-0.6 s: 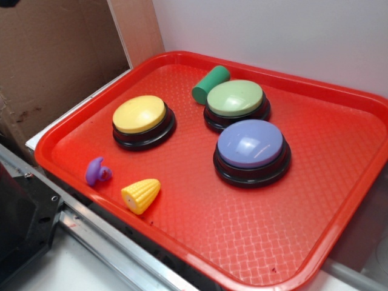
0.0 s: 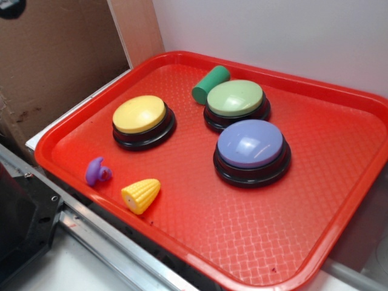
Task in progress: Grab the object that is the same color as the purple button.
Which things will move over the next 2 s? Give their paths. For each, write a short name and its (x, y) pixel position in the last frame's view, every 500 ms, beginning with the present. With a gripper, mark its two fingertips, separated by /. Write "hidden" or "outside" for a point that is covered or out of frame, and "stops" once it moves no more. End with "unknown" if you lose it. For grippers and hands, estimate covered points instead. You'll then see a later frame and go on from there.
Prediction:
robot's right gripper: outside/(16, 8) (21, 32)/(51, 40) (71, 92)/(111, 106) (103, 163)/(148, 178) (123, 185)/(168, 201)

